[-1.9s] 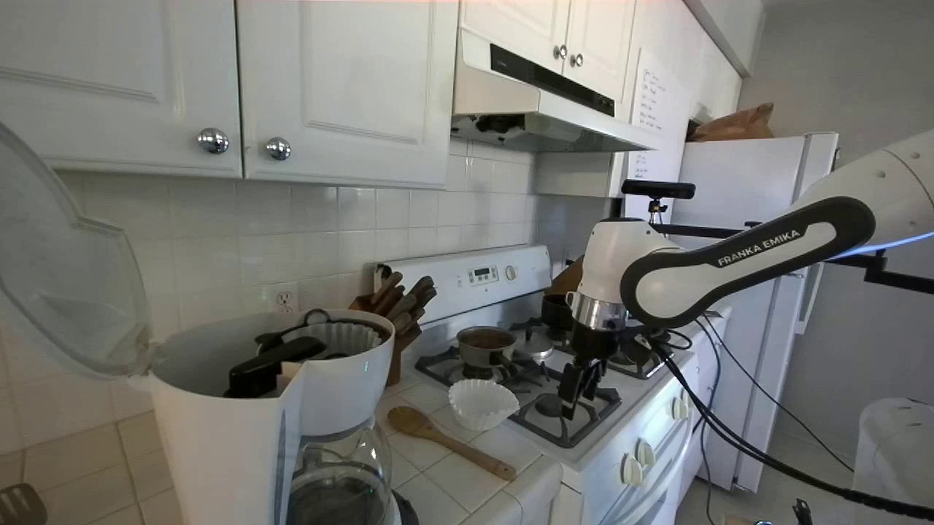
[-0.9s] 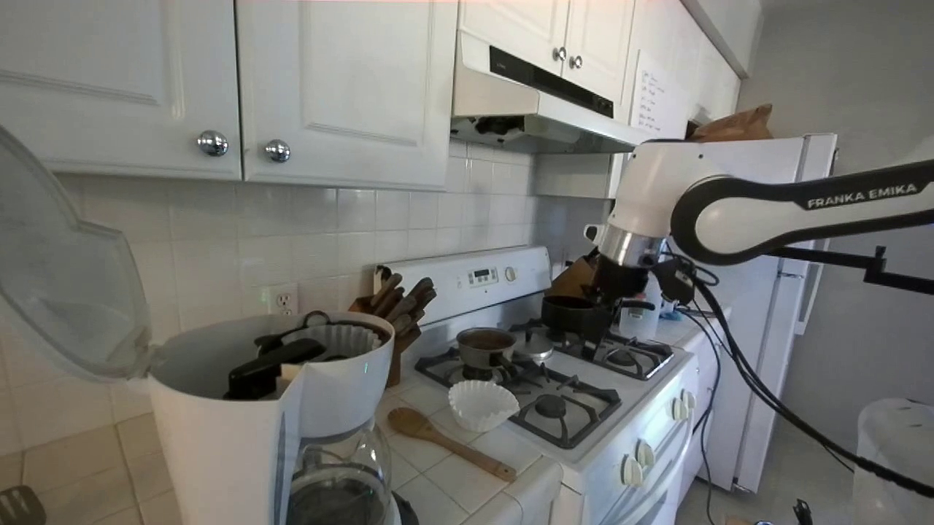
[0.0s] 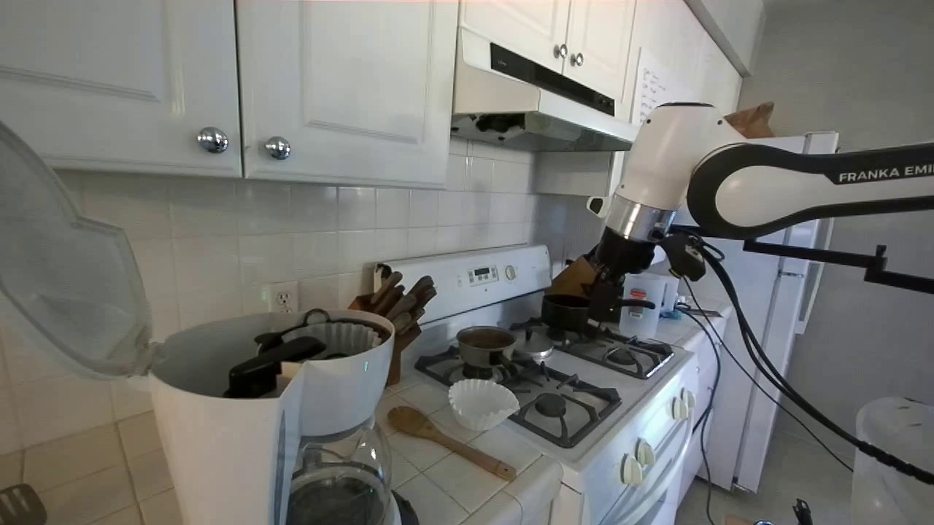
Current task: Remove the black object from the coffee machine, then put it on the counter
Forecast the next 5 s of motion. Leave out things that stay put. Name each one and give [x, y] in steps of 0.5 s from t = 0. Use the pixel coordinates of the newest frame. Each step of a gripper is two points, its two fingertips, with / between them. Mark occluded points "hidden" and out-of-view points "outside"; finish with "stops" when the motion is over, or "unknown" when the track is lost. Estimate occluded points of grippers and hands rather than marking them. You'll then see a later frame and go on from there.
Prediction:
gripper: [598, 312]/[587, 334] [567, 294]/[558, 316] [514, 268]/[506, 292] [461, 248]/[458, 274] [426, 234]/[426, 262] [417, 236]/[423, 264] [415, 240]/[422, 268] [396, 288]/[399, 311] [385, 308]/[385, 312] [363, 321]/[363, 322] [348, 338]/[348, 338]

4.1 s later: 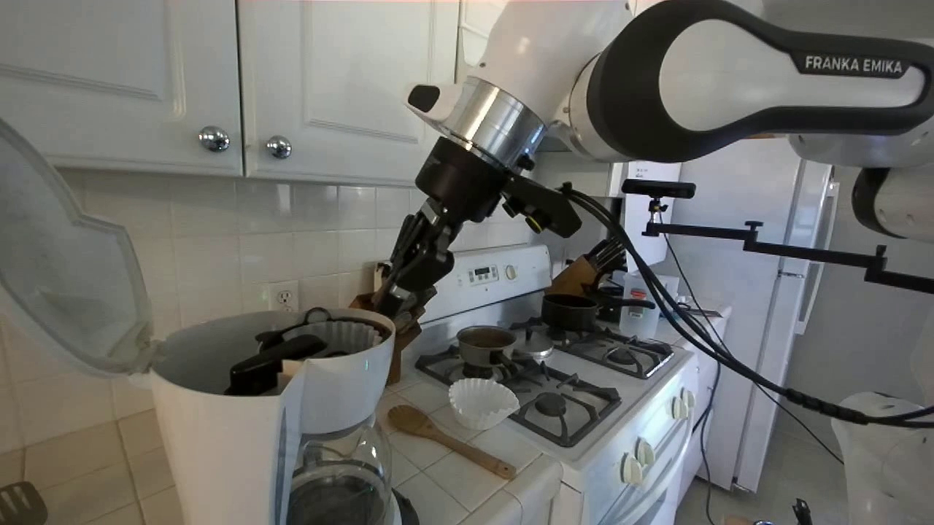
black swivel spout: [277, 360] [277, 360] [277, 360] [277, 360] [274, 359] [259, 357] [246, 359] [234, 360] stops
gripper: [383, 310]/[383, 310] [360, 324]/[360, 324] [346, 340]/[346, 340] [333, 350]/[333, 350] [317, 352]/[317, 353] [290, 348]/[290, 349] [270, 346]/[270, 346] [252, 346]/[252, 347] [277, 331]/[277, 332] [331, 307]/[331, 308] [358, 312]/[363, 317]

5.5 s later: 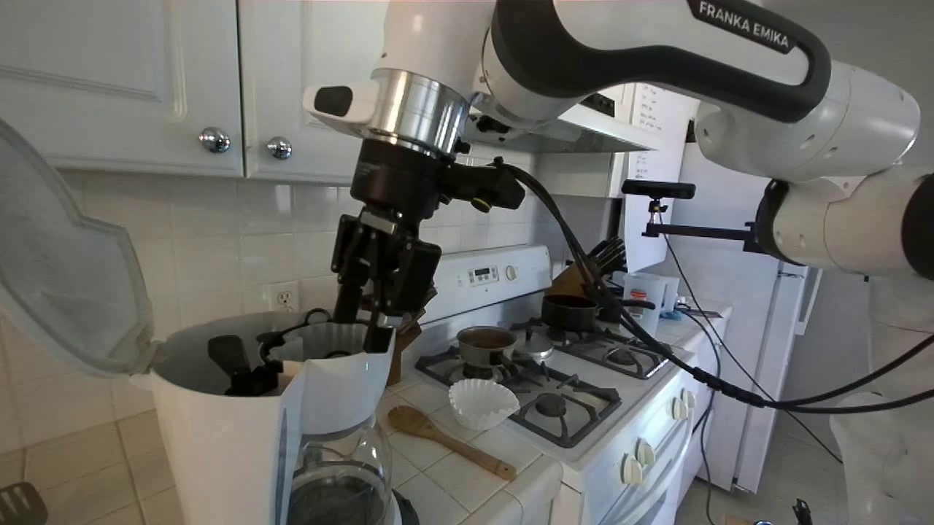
gripper: [346, 320]/[372, 346] [338, 338]/[371, 370] [339, 355]/[360, 376] [336, 347]/[360, 369] [339, 347]/[351, 359] [344, 352]/[344, 352] [338, 325]/[339, 325] [331, 321]/[341, 330] [322, 322]/[349, 348] [319, 327]/[349, 357] [320, 333]/[349, 362]

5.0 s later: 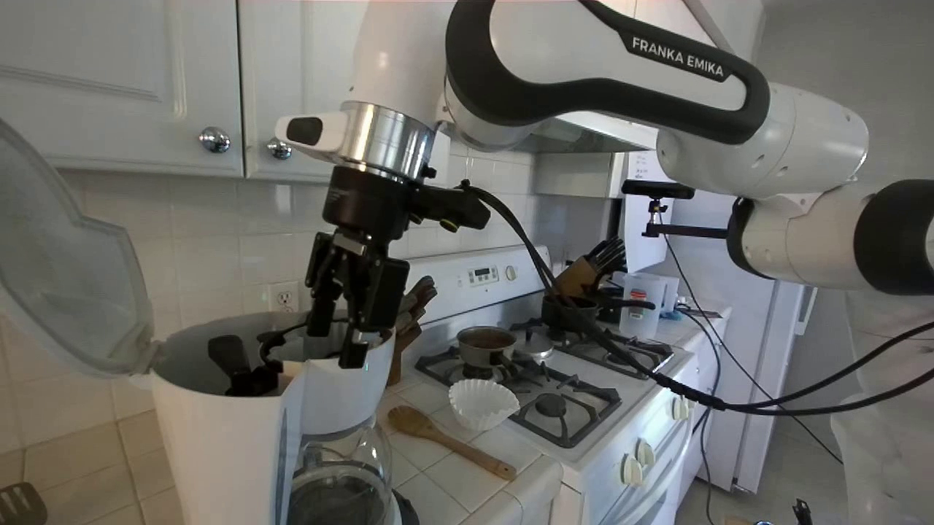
gripper: [320, 333]/[349, 362] [325, 347]/[340, 363] [335, 355]/[338, 358] [336, 351]/[340, 356] [335, 348]/[337, 350] [335, 347]/[337, 349] [334, 345]/[336, 347] [322, 304]/[335, 317] [323, 271]/[349, 306] [312, 297]/[335, 333] [310, 293]/[328, 327]

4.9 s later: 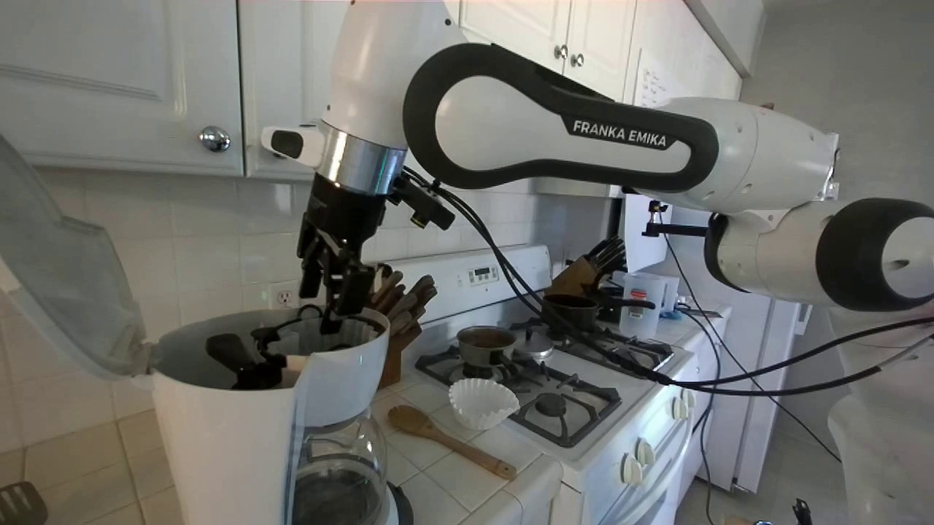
black filter basket with paper liner: [324, 353] [324, 353] [324, 353] [324, 353] [321, 349] [320, 342] [319, 334] [325, 313] [326, 306] [321, 311] [318, 314]
gripper: [310, 295]/[329, 329] [303, 293]/[317, 323] [297, 291]/[309, 321] [301, 295]/[307, 312] [300, 302]/[301, 305] [301, 295]/[302, 298] [309, 280]/[310, 283] [331, 256]/[331, 258] [341, 239]/[340, 241] [351, 202]/[349, 204] [354, 204]/[353, 205]

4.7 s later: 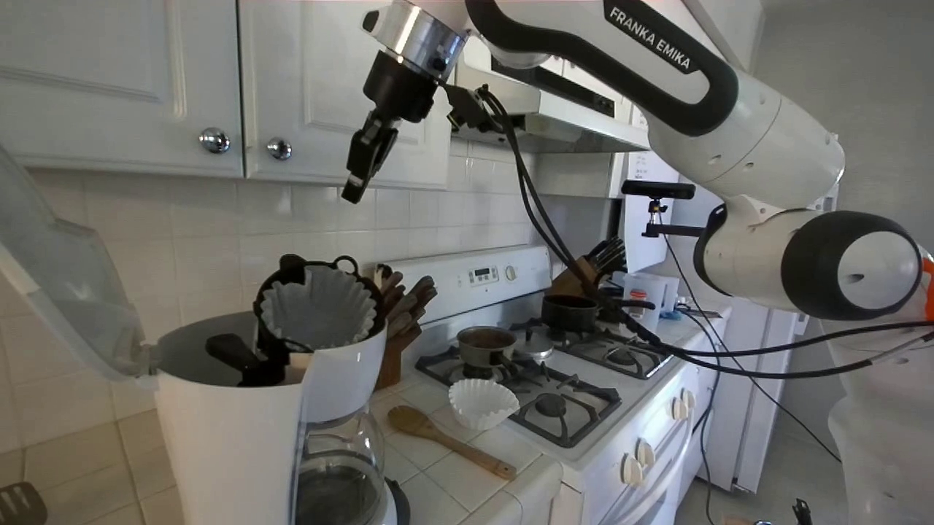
black filter basket with paper liner: [318, 314] [318, 314] [318, 314] [317, 311] [316, 309] [315, 306] [325, 289] [352, 242] [412, 245] [465, 295] [473, 346]
gripper: [353, 197]/[352, 198] [354, 212]/[351, 214] [353, 213]/[342, 222] [351, 250]/[336, 265] [334, 281]/[323, 294] [335, 275]/[333, 277] [341, 268]/[340, 269] [370, 214]/[369, 215] [428, 220]/[427, 221] [477, 267]/[476, 268] [491, 316]/[490, 317]

